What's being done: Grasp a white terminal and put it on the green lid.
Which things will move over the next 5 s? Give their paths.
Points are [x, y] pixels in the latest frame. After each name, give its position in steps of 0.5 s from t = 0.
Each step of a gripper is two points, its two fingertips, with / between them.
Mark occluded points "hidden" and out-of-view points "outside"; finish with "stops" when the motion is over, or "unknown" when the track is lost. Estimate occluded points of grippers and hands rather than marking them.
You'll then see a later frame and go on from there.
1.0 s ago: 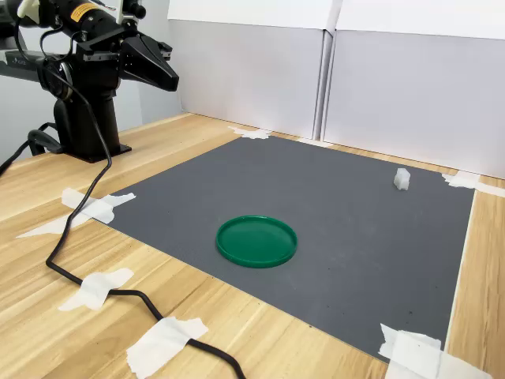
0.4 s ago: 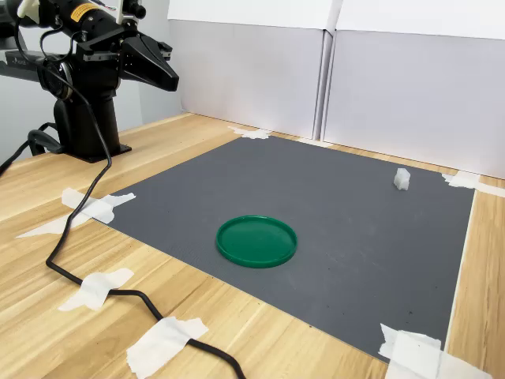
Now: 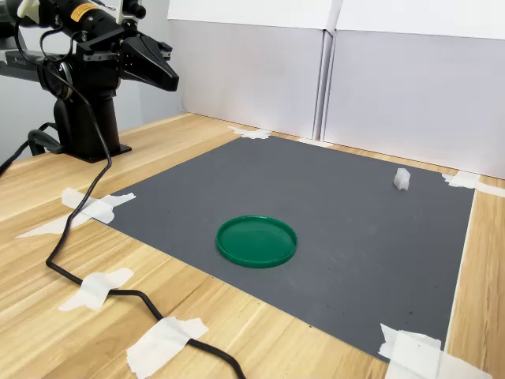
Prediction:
black robot gripper: [174, 85]/[177, 83] [174, 85]/[177, 83] [191, 70]/[194, 68] [213, 51]/[216, 49] [240, 62]/[246, 59] [297, 94]/[308, 86] [360, 109]/[369, 96] [386, 150]/[392, 137] [402, 179]/[406, 166] [403, 190]/[407, 177] [400, 187]/[402, 182]

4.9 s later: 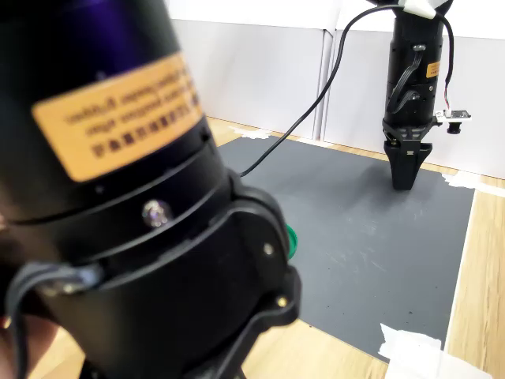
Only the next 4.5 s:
white terminal: hidden [394, 171] [332, 179] [270, 186] [251, 217] [252, 227] stops
black robot gripper: [402, 189]/[404, 183] [393, 180]/[395, 175] [329, 188]/[335, 181] [266, 196]/[275, 186] [247, 228]/[256, 217] [247, 240]/[259, 224] [246, 222]/[263, 203] [238, 106]/[258, 101] [198, 42]/[209, 24] [165, 51]/[173, 22]

